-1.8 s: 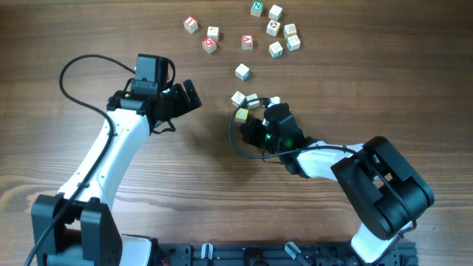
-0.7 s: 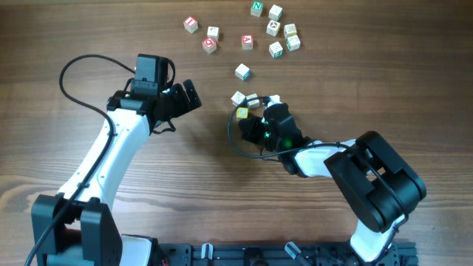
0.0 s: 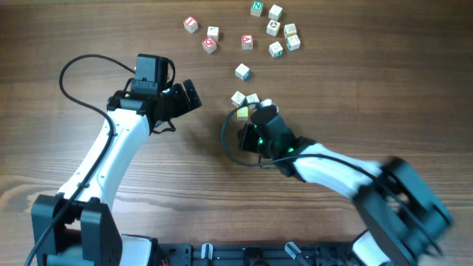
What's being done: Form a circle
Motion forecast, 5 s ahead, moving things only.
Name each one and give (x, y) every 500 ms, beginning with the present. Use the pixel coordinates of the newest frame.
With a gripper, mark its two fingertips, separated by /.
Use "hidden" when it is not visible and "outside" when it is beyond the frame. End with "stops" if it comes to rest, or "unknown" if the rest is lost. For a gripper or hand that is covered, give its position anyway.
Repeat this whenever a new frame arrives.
robot's right gripper: (239, 133)/(242, 133) (231, 117)/(261, 123) (228, 120)/(251, 123) (231, 114)/(248, 116) (234, 114)/(248, 115) (237, 113)/(245, 114) (241, 116)/(249, 117) (240, 115)/(248, 117) (243, 120)/(251, 121) (237, 117)/(250, 119) (249, 117)/(249, 117)

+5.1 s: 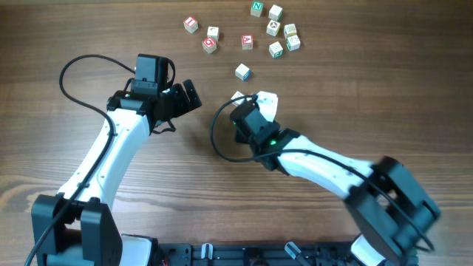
robot's right gripper: (249, 122)/(249, 122) (243, 127)/(243, 127) (243, 125)/(244, 125) (244, 123)/(244, 123) (243, 123)/(244, 123) (259, 133)/(260, 133) (292, 87)/(293, 87) (271, 96)/(272, 96) (270, 102)/(270, 102) (259, 121)/(259, 121) (270, 95)/(270, 95)

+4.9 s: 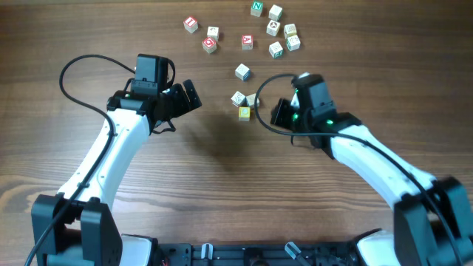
robot's right gripper: (273, 111)/(273, 111) (245, 75)/(245, 75) (216, 84)/(216, 84) (224, 92)/(225, 92) (225, 93)/(226, 93) (227, 96)/(227, 96) (227, 96)/(227, 96) (226, 95)/(227, 95) (237, 91)/(237, 91) (243, 126)/(243, 126) (244, 126)/(244, 126)

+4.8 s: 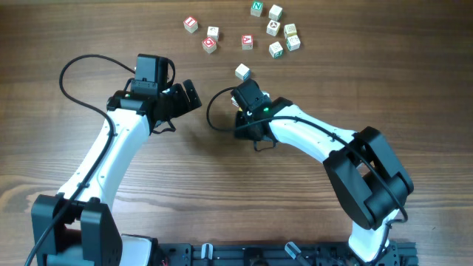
robot's right gripper: (244, 130)/(245, 130) (243, 122)/(243, 122) (241, 126)/(241, 126) (229, 109)/(229, 109) (235, 106)/(235, 106) (249, 108)/(249, 108) (258, 123)/(258, 123) (257, 135)/(257, 135) (252, 130)/(252, 130) (254, 126)/(255, 127) (258, 126)/(259, 126)

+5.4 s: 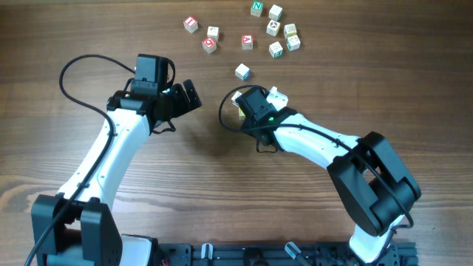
robot's right gripper: (257, 125)/(257, 125) (255, 115)/(255, 115) (255, 113)/(255, 113) (254, 112)/(254, 112) (251, 113)/(252, 113) (251, 112)/(251, 112) (255, 119)/(256, 119) (247, 93)/(248, 93) (230, 100)/(230, 100) (231, 105)/(231, 105) (231, 107)/(231, 107)

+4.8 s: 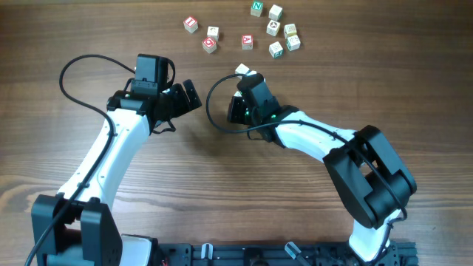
robot's right gripper: (231, 107)/(231, 107) (231, 107)/(232, 107) (232, 107)/(232, 107) (232, 104)/(232, 104) (242, 99)/(242, 99) (243, 98)/(244, 98) (243, 102)/(244, 102) (243, 102)/(243, 102) (254, 112)/(254, 112) (257, 112)/(257, 112) (277, 94)/(277, 94)

